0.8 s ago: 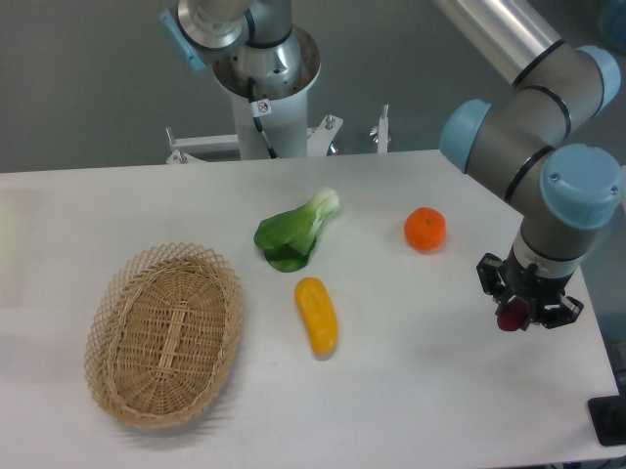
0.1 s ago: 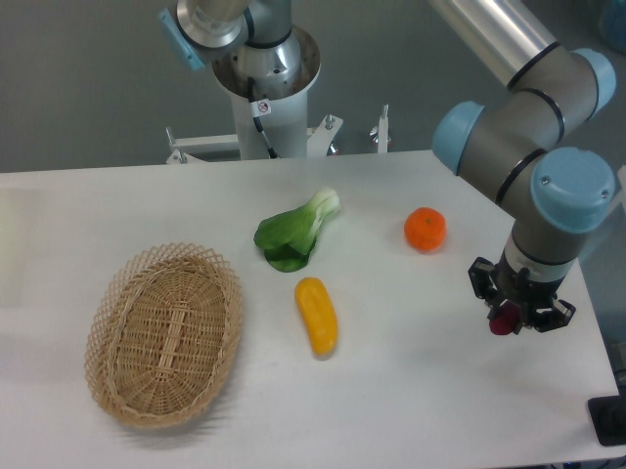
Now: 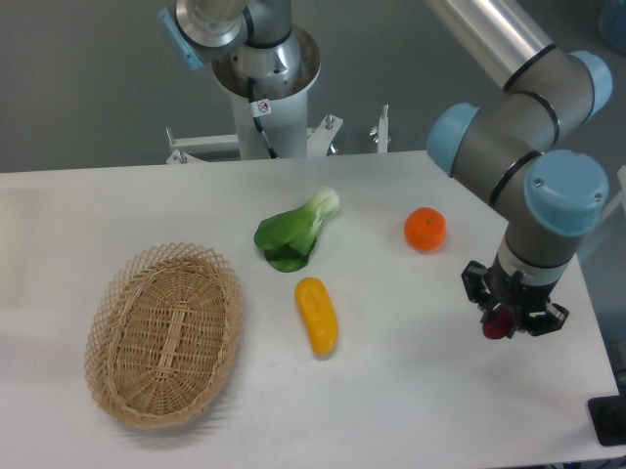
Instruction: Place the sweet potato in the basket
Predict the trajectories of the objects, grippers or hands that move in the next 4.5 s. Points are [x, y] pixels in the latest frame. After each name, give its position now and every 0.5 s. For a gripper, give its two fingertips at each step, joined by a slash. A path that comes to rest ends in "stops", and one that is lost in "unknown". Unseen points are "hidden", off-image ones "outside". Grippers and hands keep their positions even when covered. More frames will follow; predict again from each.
purple sweet potato: [506, 320] [430, 340] [334, 343] [227, 321] [172, 314] [163, 326] stops
gripper: [504, 326]/[497, 322] [435, 356]/[428, 352] [324, 364]/[317, 359] [205, 325]/[201, 319] [145, 314]/[139, 305] [153, 331]/[121, 287] [263, 341]/[224, 303] [404, 337]/[358, 301] [509, 325]/[457, 291] [535, 324]/[481, 289]

